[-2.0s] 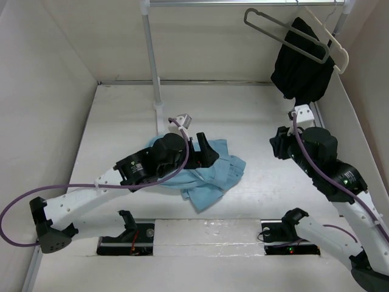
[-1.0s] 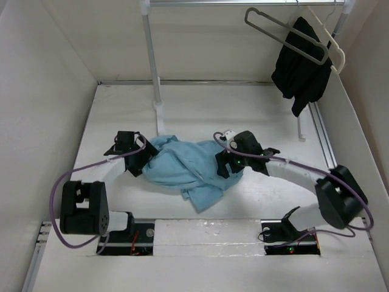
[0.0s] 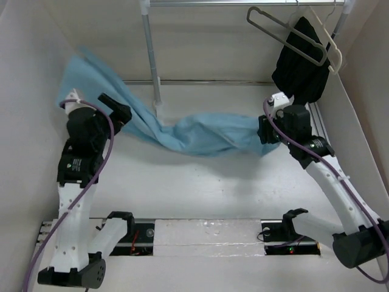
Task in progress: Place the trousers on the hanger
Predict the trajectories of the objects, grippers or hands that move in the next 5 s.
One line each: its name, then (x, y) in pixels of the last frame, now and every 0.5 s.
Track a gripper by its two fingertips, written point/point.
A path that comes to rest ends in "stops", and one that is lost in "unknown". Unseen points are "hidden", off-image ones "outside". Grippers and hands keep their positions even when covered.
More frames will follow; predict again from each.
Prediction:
light blue trousers: (159, 119) (176, 132) (185, 140) (188, 138) (208, 153) (211, 152) (217, 163) (208, 170) stops
robot's left gripper: (109, 123)/(129, 106) (124, 148)/(140, 134) (135, 145)/(150, 134) (145, 131)/(146, 130) (127, 128)/(129, 127) (121, 124)/(123, 123) (118, 133)/(129, 126) (111, 152)/(125, 138) (96, 165)/(99, 151) (97, 155)/(99, 147) (94, 157)/(96, 146)
robot's right gripper: (258, 131)/(269, 127) (263, 144)/(265, 143) (245, 164)/(256, 161) (254, 150)/(254, 150) (294, 138)/(294, 138) (291, 114)/(291, 114) (307, 129)/(307, 129) (296, 132)/(296, 132) (287, 142)/(287, 142) (279, 147)/(279, 147) (281, 145)/(281, 145)

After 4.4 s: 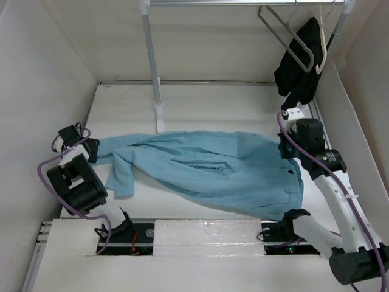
light blue trousers: (205, 171) (205, 171) (205, 171) (205, 171) (204, 170) (199, 161) (197, 158) (196, 157) stops
robot's left gripper: (96, 155)/(98, 146) (95, 158)/(97, 146) (97, 159)/(98, 150) (97, 154)/(98, 152) (96, 149)/(96, 148) (88, 91)/(90, 86) (105, 139)/(112, 126) (110, 175)/(119, 158) (123, 148)/(124, 147) (107, 165)/(126, 150) (127, 186)/(130, 178)
robot's right gripper: (279, 146)/(279, 146) (281, 144)/(281, 144) (281, 143)/(281, 143) (280, 144)/(280, 144) (282, 144)/(282, 144) (294, 125)/(294, 125) (281, 133)/(281, 133) (266, 165)/(276, 165) (261, 157)/(271, 157) (260, 157)/(270, 157) (264, 157)/(264, 157)

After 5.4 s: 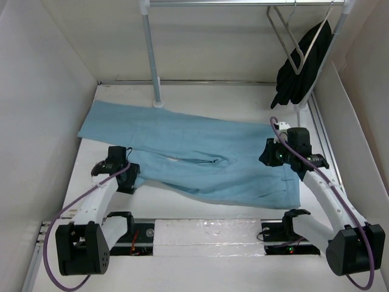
light blue trousers: (193, 156) (193, 156) (193, 155) (193, 154) (191, 155) (188, 156) (185, 157) (185, 157) (196, 151) (201, 148) (201, 148)
robot's left gripper: (135, 187)/(138, 173) (137, 183)/(138, 181) (138, 184)/(138, 181) (108, 139)/(109, 137) (88, 149)/(89, 147) (81, 161)/(93, 143) (119, 133)/(135, 120) (137, 130)/(153, 121) (140, 134)/(155, 126) (150, 122)/(152, 121) (165, 136)/(166, 136)
robot's right gripper: (259, 158)/(261, 158) (259, 157)/(261, 157) (259, 153)/(261, 153) (263, 153)/(264, 153) (264, 156)/(266, 155) (273, 158)/(288, 160) (285, 136)/(300, 142) (286, 133)/(293, 137) (298, 120)/(298, 120) (300, 115)/(310, 121) (300, 160)/(311, 168)

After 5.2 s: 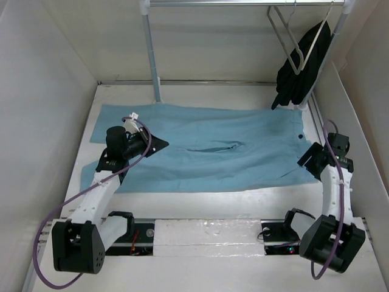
robot's left gripper: (167, 143)/(168, 142) (157, 153)/(162, 150) (151, 162)/(159, 158) (146, 164)/(154, 159) (131, 178)/(136, 171) (110, 185)/(111, 175) (90, 206)/(90, 196) (90, 199)/(91, 197) (90, 197)/(91, 191) (91, 197)/(93, 190) (82, 183)/(83, 181)
robot's right gripper: (302, 165)/(316, 176) (301, 171)/(308, 180) (301, 174)/(307, 183) (309, 173)/(309, 173) (298, 160)/(298, 160) (287, 162)/(287, 162) (287, 159)/(287, 159) (289, 159)/(289, 159) (289, 161)/(289, 161) (288, 162)/(288, 162) (295, 160)/(295, 160)

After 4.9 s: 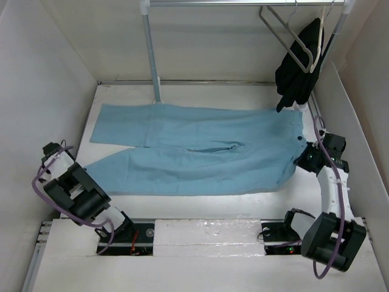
light blue trousers: (194, 151) (188, 135) (196, 130) stops
robot's left gripper: (87, 189)/(87, 188) (73, 139)/(74, 137) (87, 105)/(87, 104) (98, 104)/(99, 103) (85, 115)/(90, 106) (100, 147)/(103, 139) (94, 130)/(96, 125) (95, 134)/(97, 130) (97, 134)/(98, 130) (98, 131)/(98, 129) (86, 126)/(87, 125)
robot's right gripper: (295, 162)/(295, 162) (301, 142)/(301, 142) (300, 118)/(300, 118) (294, 108)/(294, 108) (290, 104)/(299, 110) (286, 127)/(288, 127) (273, 136)/(273, 136) (272, 137)/(272, 137) (263, 140)/(263, 140) (259, 140)/(259, 140) (258, 140)/(258, 140)

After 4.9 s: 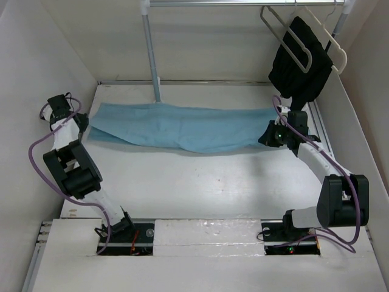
light blue trousers: (197, 128) (196, 128) (196, 128) (198, 127) (198, 127) (192, 132) (186, 137) (183, 139) (200, 143) (210, 149) (209, 151)
robot's left gripper: (86, 125)/(87, 123) (92, 146)/(93, 141) (97, 147)/(99, 140) (100, 135)/(100, 132) (99, 133)/(100, 132) (91, 145)/(92, 144) (83, 166)/(84, 164) (83, 153)/(84, 151) (96, 154)/(98, 151) (136, 142)/(138, 140) (154, 141)/(157, 139)
robot's right gripper: (258, 140)/(258, 140) (259, 139)/(259, 139) (259, 137)/(264, 137) (276, 145)/(284, 151) (284, 143)/(287, 148) (298, 137)/(298, 137) (292, 145)/(302, 156) (273, 132)/(280, 141) (287, 138)/(287, 138) (300, 162)/(315, 177) (303, 172)/(314, 190)

